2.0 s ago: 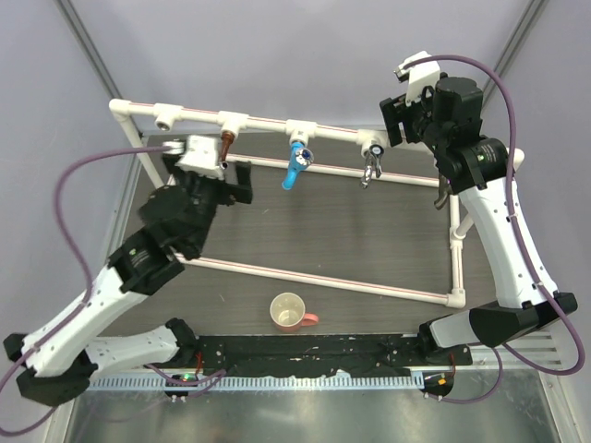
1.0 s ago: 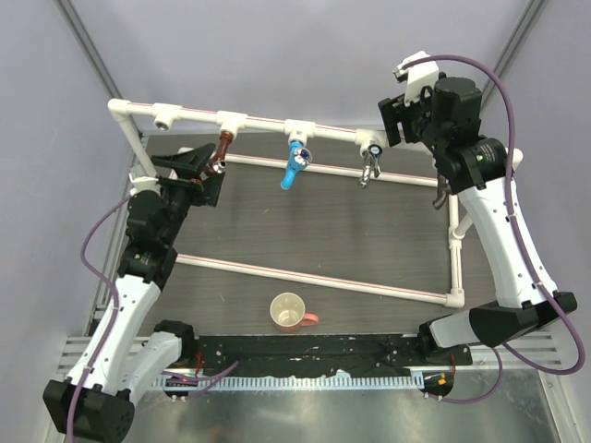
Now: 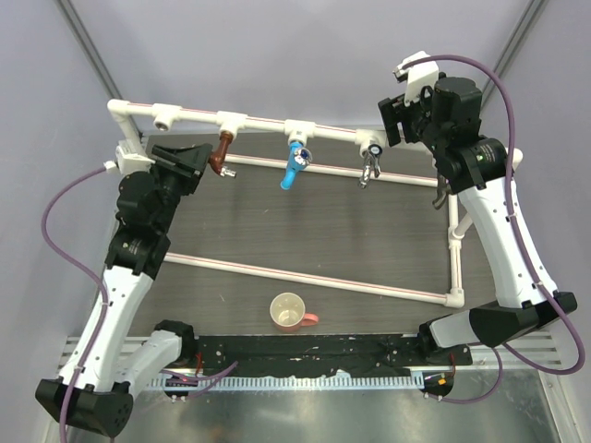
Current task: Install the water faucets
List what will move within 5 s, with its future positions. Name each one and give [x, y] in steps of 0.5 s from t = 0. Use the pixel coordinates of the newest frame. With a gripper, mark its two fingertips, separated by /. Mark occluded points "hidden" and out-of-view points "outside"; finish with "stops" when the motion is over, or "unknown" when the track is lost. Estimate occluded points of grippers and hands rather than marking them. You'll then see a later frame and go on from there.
robot's left gripper: [204, 156]/[209, 146] [210, 147]/[228, 147] [224, 149]/[241, 154] [232, 156]/[275, 170] [184, 186]/[209, 169] [197, 181]/[209, 157] [221, 168]/[225, 154] [216, 158]/[223, 154] [219, 162]/[228, 166] [218, 159]/[242, 185] [182, 159]/[227, 166]

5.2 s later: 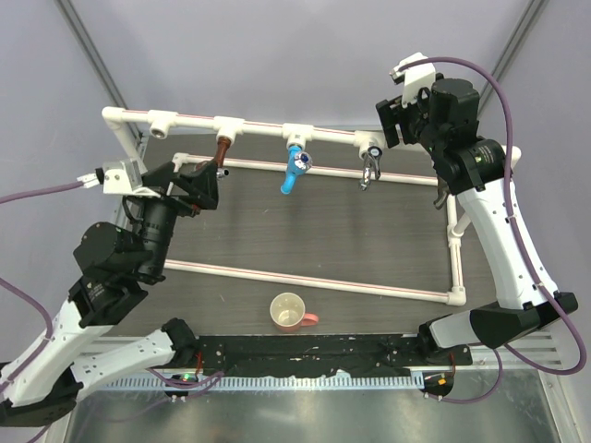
brown faucet with chrome knob: [218, 159] [219, 159] [218, 159] [217, 159] [207, 160] [203, 157] [205, 156] [208, 155] stops
robot's left gripper: [178, 161]/[217, 159] [196, 169]/[210, 149] [208, 180]/[206, 154] [220, 176]/[216, 154] [215, 163]/[213, 158] [211, 163]/[216, 159] [209, 166]/[218, 167] [206, 166]/[226, 173] [179, 154]/[222, 160] [222, 156]/[249, 163] [228, 172]/[259, 179]

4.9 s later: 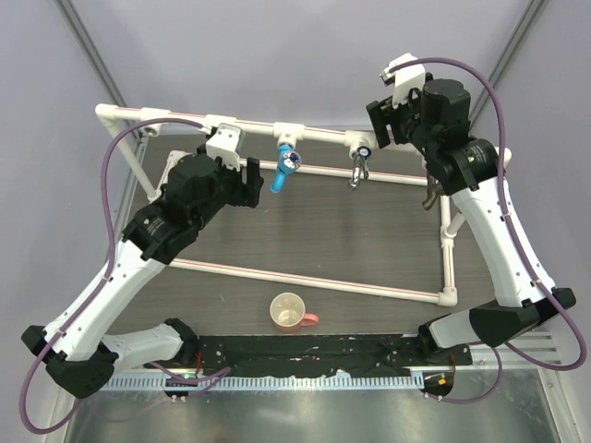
robot's left gripper: [234, 169]/[262, 177] [214, 179]/[251, 181] [186, 174]/[211, 160] [194, 167]/[223, 156] [199, 162]/[210, 164] [189, 155]/[214, 172] [144, 157]/[190, 152] [156, 180]/[173, 155] [178, 180]/[179, 150] [211, 180]/[201, 150] [211, 168]/[202, 153]

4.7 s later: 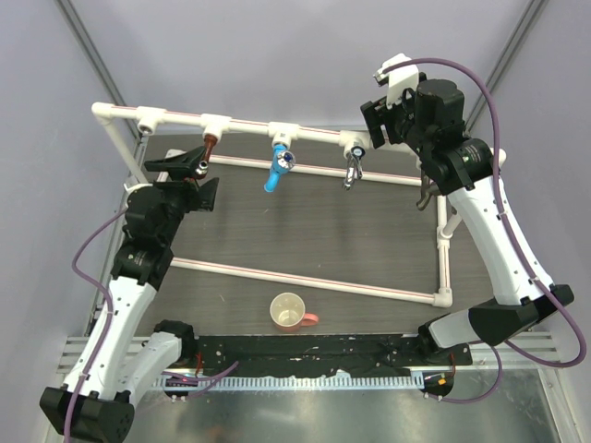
robot's left gripper: [214, 177]/[202, 148] [210, 165]/[203, 155] [202, 167]/[200, 156] [191, 144]/[191, 144] [151, 156]/[180, 137] [166, 159]/[206, 157] [178, 159]/[217, 163] [174, 156]/[214, 161] [180, 163]/[218, 167] [181, 164]/[218, 174] [195, 163]/[206, 168]

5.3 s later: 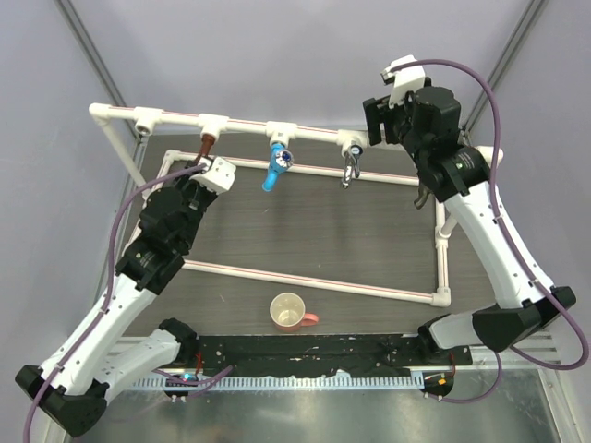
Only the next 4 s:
robot's left gripper: [195, 163]/[207, 169] [197, 166]/[197, 166] [214, 158]/[221, 179] [143, 139]/[196, 153] [145, 145]/[195, 145] [119, 191]/[155, 184] [97, 224]/[123, 218] [109, 223]/[143, 218] [109, 221]/[147, 213]
robot's right gripper: [367, 121]/[400, 108] [364, 116]/[396, 103] [360, 116]/[391, 102] [362, 116]/[394, 102] [379, 130]/[417, 122] [483, 168]/[527, 176] [507, 216]/[548, 227] [487, 218]/[526, 232] [481, 218]/[519, 233]

